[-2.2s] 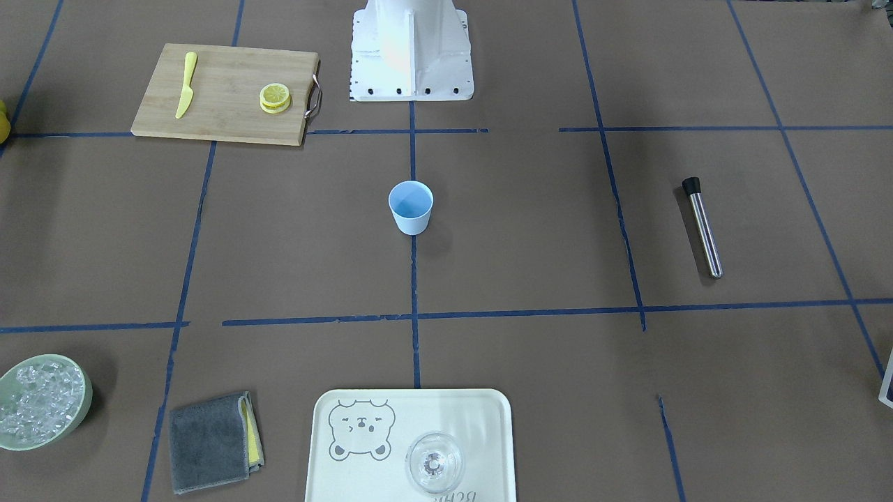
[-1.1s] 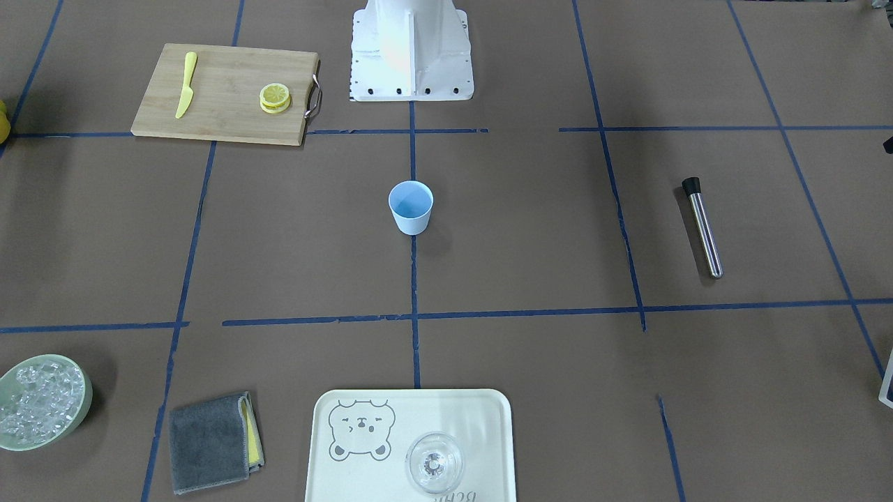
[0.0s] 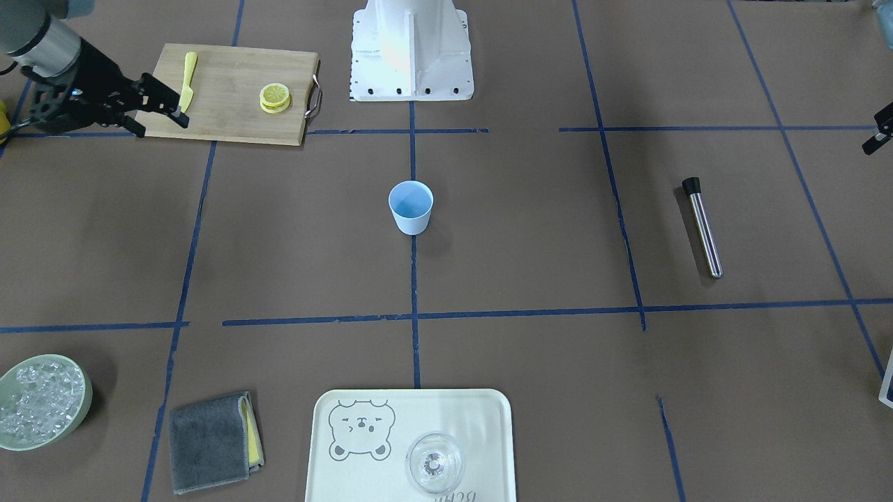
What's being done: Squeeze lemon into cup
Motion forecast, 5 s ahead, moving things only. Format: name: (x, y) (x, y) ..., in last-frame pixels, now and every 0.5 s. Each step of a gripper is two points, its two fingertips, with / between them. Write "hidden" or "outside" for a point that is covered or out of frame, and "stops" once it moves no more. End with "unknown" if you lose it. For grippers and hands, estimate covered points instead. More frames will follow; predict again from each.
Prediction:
robot's right gripper: (212, 115)/(172, 123) (274, 85)/(234, 90) (290, 93)/(247, 92) (293, 99)/(250, 95) (292, 99)/(250, 95) (290, 101)/(250, 97) (286, 100)/(259, 98) (284, 95)/(266, 94) (281, 94)/(263, 93) (282, 98)/(263, 97) (298, 106)/(278, 104)

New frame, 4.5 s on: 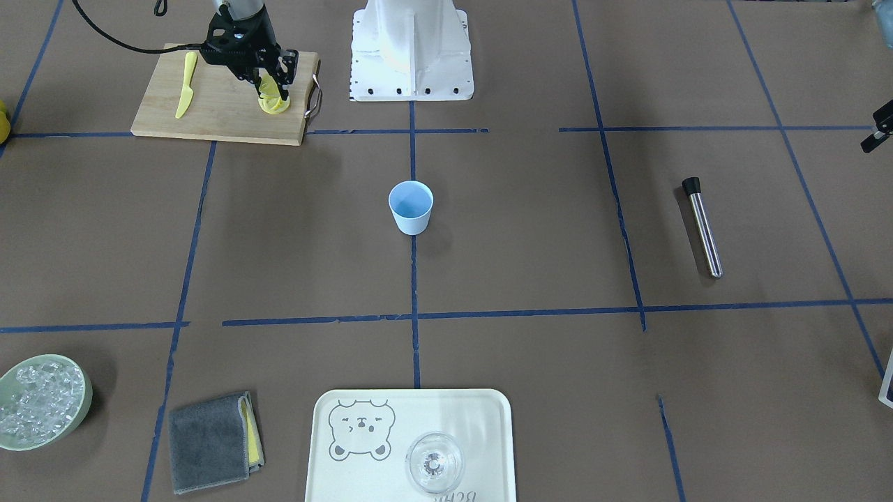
lemon slice: (268, 92) (289, 101) (310, 110) (365, 148) (405, 177) (414, 187) (409, 189) (409, 198) (412, 209) stops
robot's left gripper: outside/(867, 151) outside/(866, 149) outside/(866, 148) outside/(866, 148) outside/(865, 147) outside/(865, 147) outside/(865, 146) outside/(865, 144) outside/(856, 156) (827, 207)/(780, 202) (771, 235)/(725, 233)
robot's right gripper: (282, 99)/(263, 97) (298, 106)/(278, 105) (338, 124)/(317, 122) (397, 167)/(375, 163) (431, 193)/(407, 188) (425, 197)/(401, 191) (425, 199)/(396, 192) (426, 200)/(391, 192) (409, 188)/(362, 178) (285, 162)/(232, 158) (190, 163)/(131, 163)

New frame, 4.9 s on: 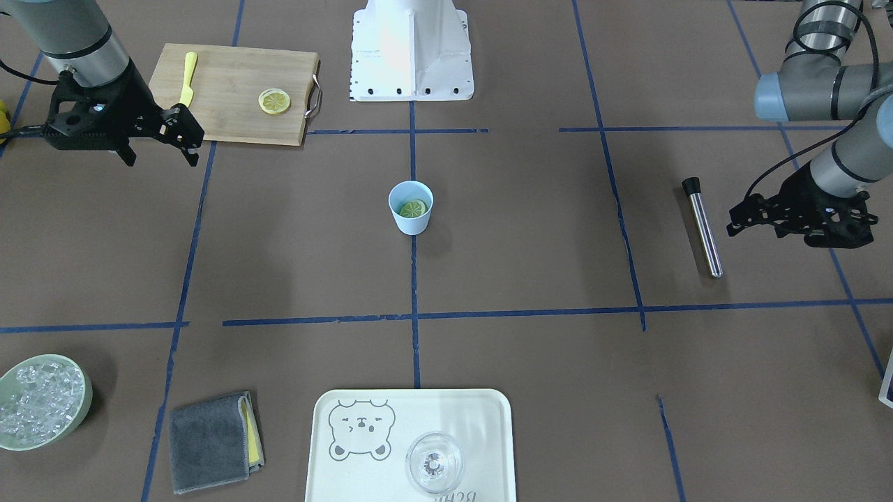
steel muddler with black tip: (702, 227) (702, 227) (701, 227) (700, 224) (656, 213) (558, 191) (495, 180) (462, 181) (429, 181) (412, 184) (410, 190)
robot's left gripper: (776, 234)/(730, 231) (748, 243)/(703, 241) (729, 251)/(688, 248) (713, 252)/(700, 251) (694, 245)/(680, 243) (559, 216)/(543, 211) (465, 174)/(448, 167) (408, 174)/(391, 163) (419, 180)/(401, 172) (418, 183)/(401, 177) (414, 191)/(398, 185)
robot's right gripper: (195, 163)/(137, 162) (181, 168)/(123, 170) (181, 173)/(124, 174) (181, 173)/(123, 175) (182, 171)/(124, 173) (184, 167)/(127, 169) (182, 167)/(125, 169) stops

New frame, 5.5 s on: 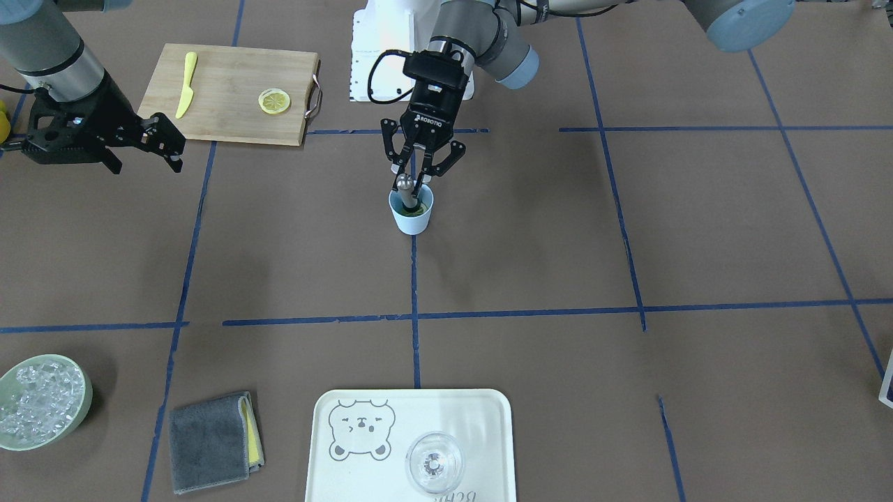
steel muddler with black tip: (407, 195) (413, 194) (419, 193) (426, 192) (515, 199) (606, 207) (679, 212) (697, 212) (708, 213) stops
robot's left gripper: (412, 195)/(396, 190) (405, 183)/(389, 177) (395, 146)/(377, 138) (419, 195)/(402, 187) (524, 232)/(507, 227) (624, 238)/(607, 236) (696, 234)/(681, 233) (719, 234)/(705, 234) stops
robot's right gripper: (177, 169)/(121, 170) (178, 168)/(121, 170) (179, 169)/(122, 170) (177, 170)/(121, 171) (177, 172)/(120, 173) (177, 173)/(120, 173) (172, 173)/(115, 173) (112, 187)/(54, 181) (44, 200)/outside stops

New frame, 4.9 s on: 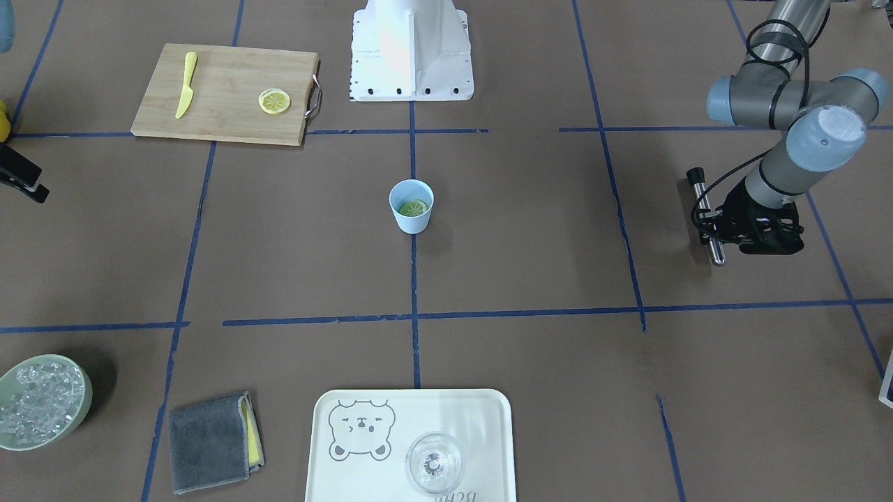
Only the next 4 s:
robot's left gripper: (717, 241)/(703, 240) (737, 239)/(696, 238) (829, 223)/(778, 215) outside outside outside outside outside outside
robot's right gripper: (42, 197)/outside (42, 196)/outside outside outside outside outside outside stops

